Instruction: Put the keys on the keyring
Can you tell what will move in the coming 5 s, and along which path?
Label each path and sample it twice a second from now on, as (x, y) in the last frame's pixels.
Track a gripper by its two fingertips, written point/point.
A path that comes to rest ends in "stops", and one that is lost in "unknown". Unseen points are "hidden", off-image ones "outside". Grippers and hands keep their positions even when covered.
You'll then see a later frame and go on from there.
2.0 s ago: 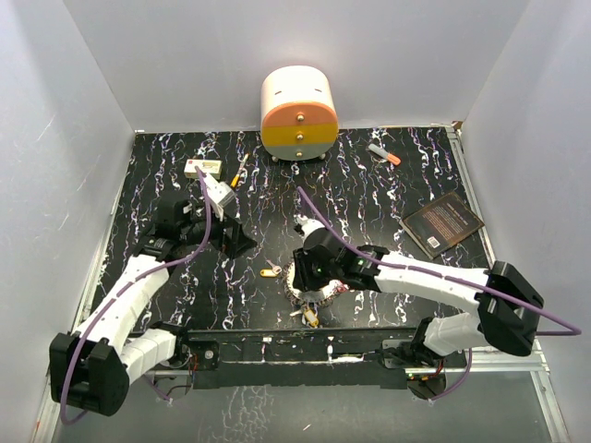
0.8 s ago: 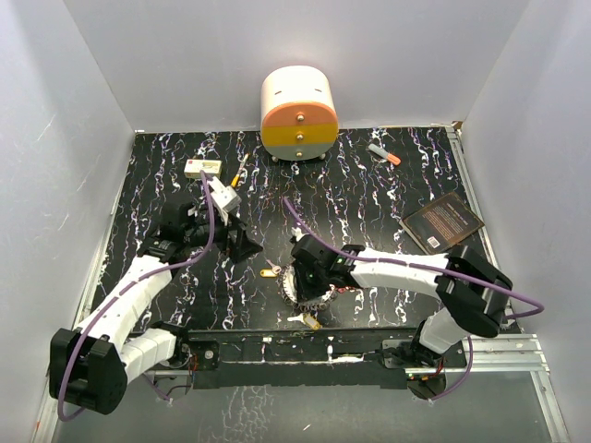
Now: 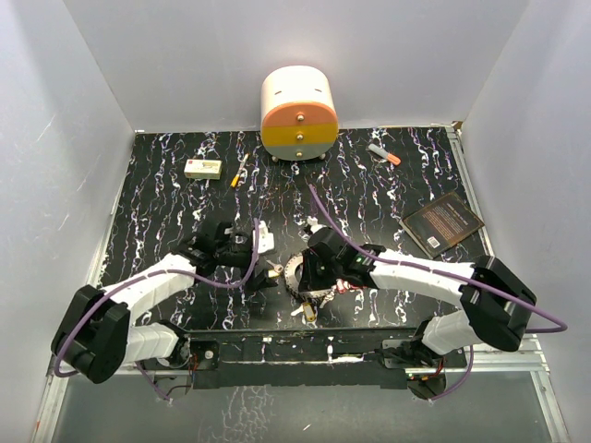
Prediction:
robot's left gripper: (276, 252)/(278, 284) (294, 259)/(289, 293) (306, 268)/(297, 301) (301, 262)/(295, 293) (267, 250)/(268, 284) (261, 252)/(265, 286) stops
robot's right gripper: (300, 288)/(301, 288) (299, 286)/(301, 286) (298, 284)/(300, 284) (300, 282)/(302, 282) (296, 295)/(303, 293) (292, 296)/(298, 294) (291, 296)/(296, 295) (292, 298)/(298, 297) (290, 297)/(294, 296) (289, 297)/(294, 297) (288, 293)/(290, 293)

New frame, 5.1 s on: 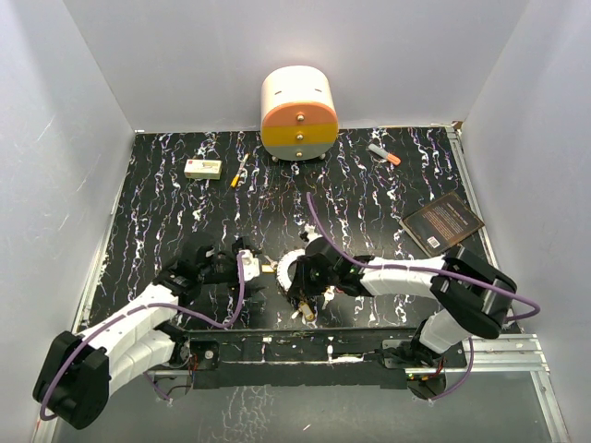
metal keyring disc with tagged keys: (303, 275) (299, 276) (296, 278) (296, 279) (296, 280) (296, 281) (297, 283) stops
robot's left gripper: (261, 253)/(265, 286) (274, 260)/(271, 295) (295, 274)/(286, 309) (298, 276)/(290, 304) (296, 282)/(292, 298) (296, 284)/(293, 294) (297, 283)/(295, 291) (295, 286)/(294, 289) (295, 286)/(294, 289) (296, 285)/(295, 289) (299, 283)/(299, 287)
robot's right gripper: (289, 292)/(290, 292) (288, 289)/(290, 289) (290, 293)/(291, 292) (289, 292)/(290, 291) (289, 288)/(290, 288) (290, 289)/(291, 288) (294, 286)/(295, 286) (307, 274)/(308, 274) (305, 280)/(308, 278) (297, 287)/(300, 284) (296, 282)/(300, 278)

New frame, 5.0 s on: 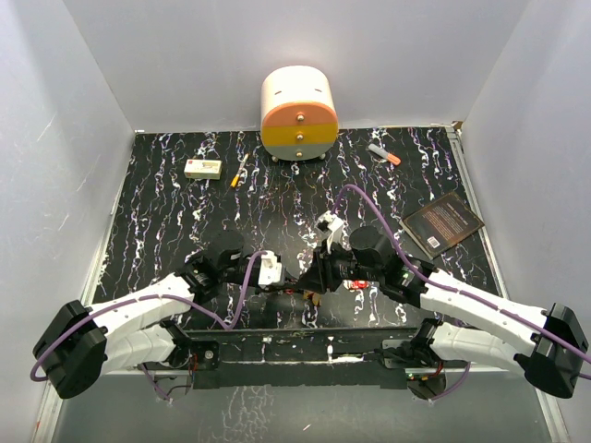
robot's right gripper: (296, 283)/(300, 279) (297, 278)/(298, 277) (297, 279)/(299, 277) (299, 279)/(300, 278) (300, 279)/(302, 278) (301, 279)/(302, 278) (307, 266)/(316, 260) (309, 280)/(315, 278) (309, 283)/(317, 279) (315, 295)/(327, 279) (311, 292)/(322, 272)

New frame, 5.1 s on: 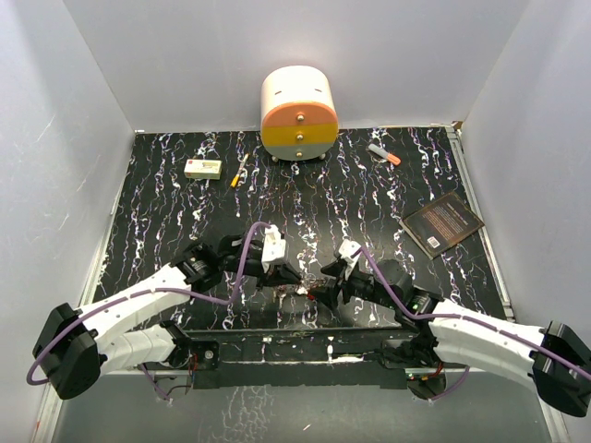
metal keyring disc with tagged keys: (303, 285) (303, 286) (301, 289) (295, 279) (289, 268) (282, 260) (284, 264) (286, 265) (286, 271) (284, 280) (286, 282)
robot's left gripper: (302, 280)/(302, 282) (302, 281)/(302, 283) (302, 281)/(301, 283) (297, 277)/(297, 279) (292, 270)/(292, 272) (280, 278)/(280, 280) (278, 288)/(277, 288) (280, 288)/(279, 289) (277, 296)/(276, 297) (275, 300)/(274, 301) (278, 302)/(277, 302)
robot's right gripper: (308, 290)/(320, 270) (304, 285)/(308, 275) (300, 286)/(301, 281) (299, 288)/(303, 278) (302, 285)/(309, 271) (309, 281)/(318, 269) (308, 285)/(317, 274) (308, 284)/(317, 274) (293, 276)/(300, 269) (287, 292)/(294, 286) (281, 295)/(289, 290)

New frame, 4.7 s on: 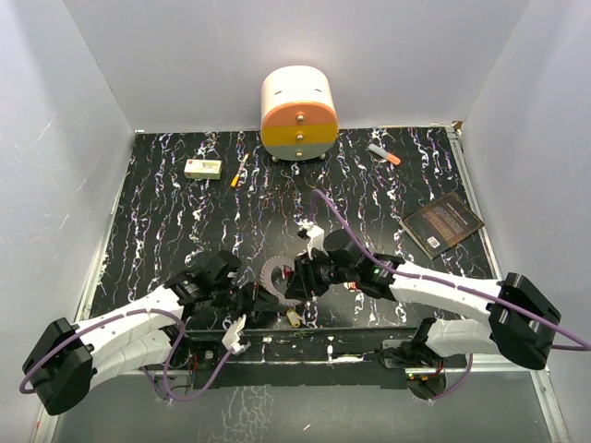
metal keyring disc with tagged keys: (284, 281) (287, 282) (288, 282) (289, 282) (291, 281) (293, 280) (294, 277) (295, 274) (297, 272) (298, 272) (299, 278)
robot's left gripper: (277, 301)/(276, 302) (278, 302)/(277, 303) (278, 302)/(277, 303) (279, 302)/(278, 303) (282, 305)/(279, 307) (284, 298)/(280, 302) (292, 287)/(287, 301) (294, 277)/(291, 296) (295, 271)/(293, 295) (296, 272)/(295, 293) (296, 277)/(296, 288)
robot's right gripper: (285, 294)/(293, 289) (279, 297)/(286, 292) (276, 296)/(280, 293) (278, 295)/(279, 294) (284, 296)/(285, 295) (290, 289)/(291, 289) (290, 285)/(291, 284) (293, 282)/(295, 281) stops

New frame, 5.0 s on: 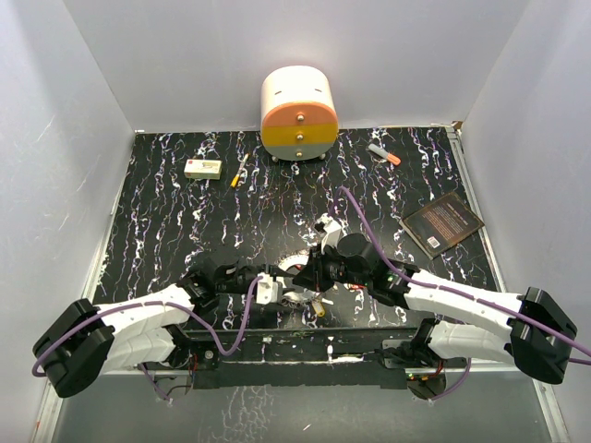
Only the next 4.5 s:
robot's left gripper: (296, 277)/(296, 288) (281, 264)/(283, 285) (279, 260)/(282, 288) (279, 259)/(283, 288) (279, 259)/(283, 288) (283, 268)/(282, 302) (289, 273)/(285, 306) (291, 278)/(289, 299) (291, 286)/(290, 296) (292, 288)/(291, 295)
robot's right gripper: (293, 280)/(294, 279) (297, 293)/(304, 290) (297, 306)/(304, 303) (296, 304)/(303, 301) (295, 301)/(299, 300) (294, 294)/(296, 293) (289, 290)/(291, 289) stops

